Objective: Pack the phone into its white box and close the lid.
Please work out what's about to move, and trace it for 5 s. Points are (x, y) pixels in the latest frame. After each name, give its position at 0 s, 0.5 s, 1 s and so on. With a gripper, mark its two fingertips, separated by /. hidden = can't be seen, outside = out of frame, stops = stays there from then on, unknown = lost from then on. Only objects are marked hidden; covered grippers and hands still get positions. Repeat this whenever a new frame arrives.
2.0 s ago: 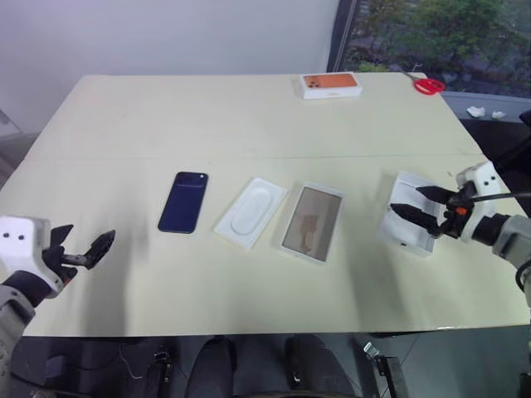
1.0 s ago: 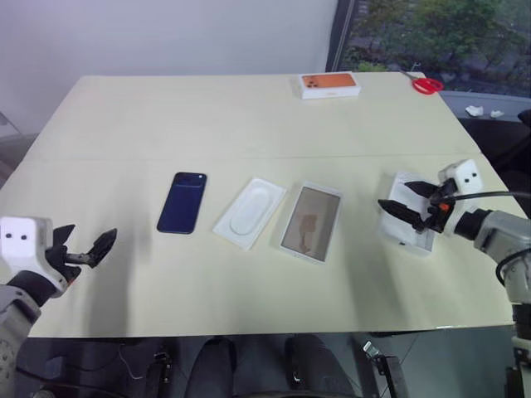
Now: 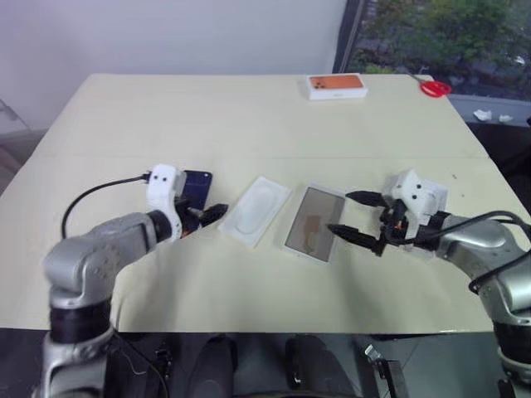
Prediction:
white insert tray: (251, 212) (255, 211) (266, 206) (287, 190) (315, 211) (319, 223) (314, 223) (314, 223) (313, 216) (314, 216) (324, 233)
white box base: (314, 223) (314, 223) (314, 223) (314, 223) (314, 223) (314, 223) (314, 223) (314, 223) (313, 217) (314, 218) (324, 235)
left gripper: (228, 206)/(199, 207) (251, 216)/(239, 221) (251, 211)/(248, 214) (271, 196)/(268, 199) (300, 212)/(298, 215) (313, 220)/(299, 223) (264, 194)/(237, 193) (253, 247)/(234, 217) (254, 260)/(236, 227) (241, 253)/(222, 223) (233, 250)/(212, 222)
right gripper: (326, 226)/(345, 195) (315, 240)/(332, 206) (320, 241)/(337, 208) (336, 238)/(353, 206) (355, 239)/(374, 208) (358, 236)/(377, 206) (330, 212)/(341, 197) (309, 215)/(312, 211) (303, 207)/(306, 204) (305, 230)/(308, 226) (311, 258)/(313, 255)

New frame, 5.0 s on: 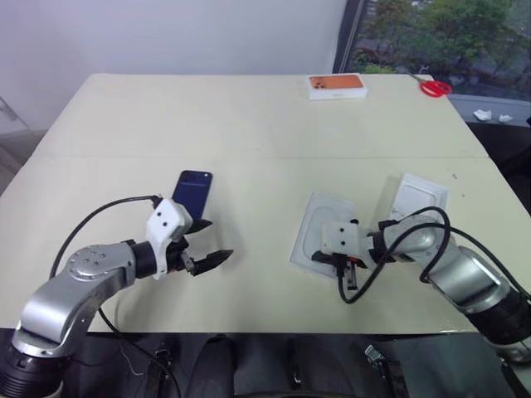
dark blue phone: (185, 201) (185, 201) (185, 201) (185, 201) (185, 201) (213, 202) stops
white insert tray: (324, 233) (323, 234) (314, 231) (309, 230) stops
white box base: (324, 235) (323, 235) (313, 233) (308, 232) stops
left gripper: (233, 250)/(212, 222) (231, 251)/(209, 224) (192, 214)/(166, 203) (178, 197)/(156, 201) (192, 197)/(169, 204) (212, 200)/(199, 207) (216, 210)/(206, 216) (218, 206)/(205, 216) (222, 202)/(205, 216) (220, 202)/(205, 217) (216, 201)/(202, 216)
right gripper: (311, 258)/(313, 255) (310, 221)/(312, 218) (294, 205)/(295, 202) (251, 201)/(252, 198) (222, 215)/(223, 212) (208, 222)/(210, 219) (211, 218)/(212, 215) (223, 213)/(225, 210) (231, 213)/(233, 210) (229, 218)/(231, 215) (235, 210)/(236, 206)

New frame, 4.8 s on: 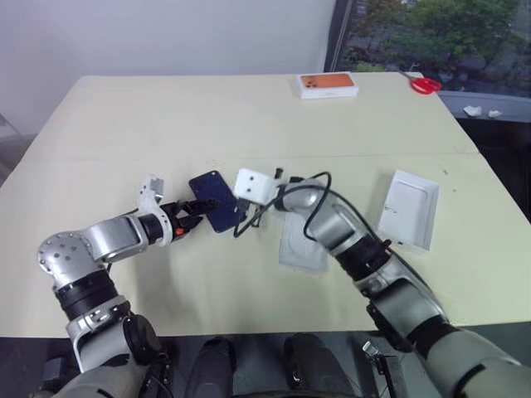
dark blue phone: (217, 201) (214, 200) (212, 199) (211, 199) (210, 201) (210, 203) (202, 202) (203, 202) (204, 201) (205, 196) (254, 187)
left gripper: (217, 202)/(203, 217) (214, 199)/(200, 215) (210, 195)/(198, 212) (209, 193)/(196, 212) (210, 199)/(195, 216) (211, 204)/(194, 221) (221, 208)/(202, 221) (214, 200)/(195, 217) (208, 201)/(198, 211) (205, 203)/(201, 208) (248, 200)/(245, 204)
right gripper: (236, 208)/(237, 205) (233, 212)/(235, 209) (231, 216)/(233, 213) (230, 219)/(231, 216) (229, 222)/(230, 218) (228, 224)/(229, 221) (221, 229)/(222, 226) (222, 230)/(224, 227) (224, 233)/(226, 230) (233, 223)/(235, 220) (285, 211)/(287, 209)

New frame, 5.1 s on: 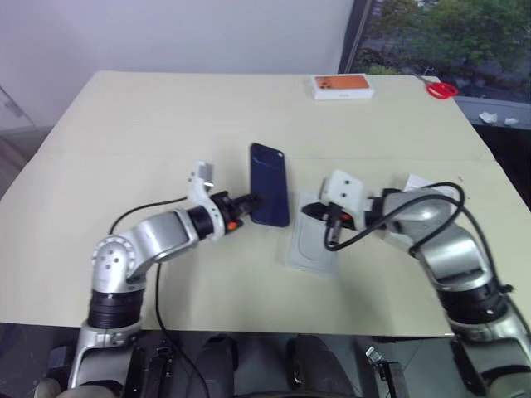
dark blue phone: (270, 185) (308, 219) (311, 226) (313, 230) (314, 231) (314, 231) (314, 231) (328, 235) stops
white box base: (314, 234) (314, 234) (314, 234) (314, 234) (314, 234) (314, 234) (314, 234) (329, 236) stops
left gripper: (263, 199)/(261, 202) (303, 226)/(300, 229) (318, 229)/(301, 233) (313, 224)/(286, 229) (267, 217)/(253, 212) (246, 223)/(244, 221) (288, 244)/(286, 241) (303, 251)/(301, 249) (295, 252)/(293, 250) (277, 256)/(275, 254) (294, 255)/(292, 253)
right gripper: (301, 210)/(303, 207) (356, 213)/(358, 211) (357, 212)/(358, 209) (354, 210)/(355, 208) (346, 207)/(348, 205) (333, 212)/(334, 210) (347, 231)/(348, 229) (351, 241)/(353, 238) (359, 230)/(363, 216) (392, 207)/(412, 204) (391, 213)/(406, 211)

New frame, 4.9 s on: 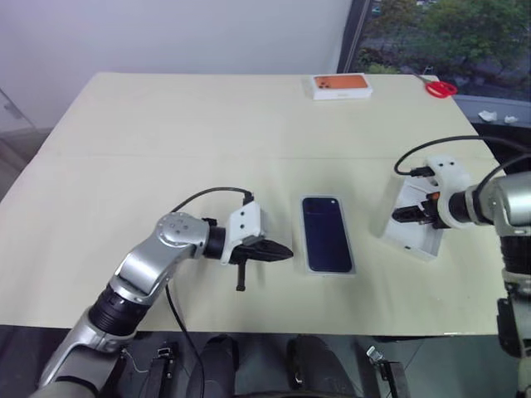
white box lid with blue phone picture: (417, 216) (412, 219) (412, 220) (419, 206) (345, 211) (270, 216) (287, 216) (307, 219) (314, 221) (317, 221) (324, 224)
left gripper: (294, 255)/(292, 253) (295, 254)/(294, 251) (300, 251)/(298, 249) (299, 250)/(297, 248) (275, 233)/(273, 231) (251, 216)/(250, 214) (277, 220)/(275, 218) (278, 212)/(277, 210) (275, 222)/(274, 220) (284, 231)/(283, 229) (297, 236)/(296, 233)
right gripper: (392, 216)/(408, 212) (391, 203)/(398, 207) (374, 209)/(385, 211) (390, 199)/(394, 208) (324, 206)/(328, 211) (258, 212)/(262, 215) (287, 192)/(305, 207) (329, 192)/(355, 187) (352, 208)/(364, 196) (350, 219)/(351, 213) (349, 221)/(351, 218)

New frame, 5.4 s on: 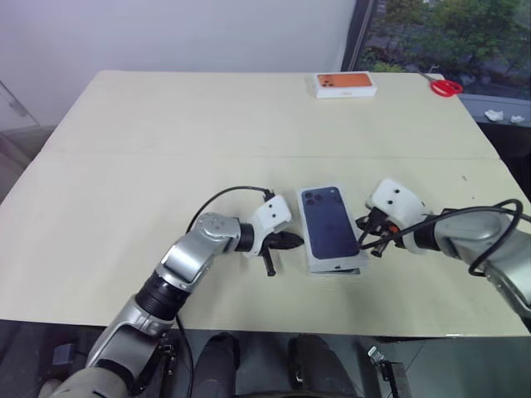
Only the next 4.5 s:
left gripper: (304, 242)/(303, 240) (306, 242)/(304, 240) (305, 243)/(303, 240) (303, 243)/(302, 240) (302, 243)/(301, 241) (304, 245)/(303, 242) (307, 243)/(306, 240) (319, 225)/(317, 222) (316, 231)/(315, 229) (304, 204)/(302, 202)
right gripper: (355, 222)/(357, 220) (359, 232)/(361, 229) (359, 233)/(360, 230) (357, 234)/(359, 231) (358, 240)/(360, 237) (361, 238)/(362, 236) (363, 246)/(364, 244) (349, 269)/(351, 266) (349, 269)/(351, 266) (348, 257)/(349, 255)

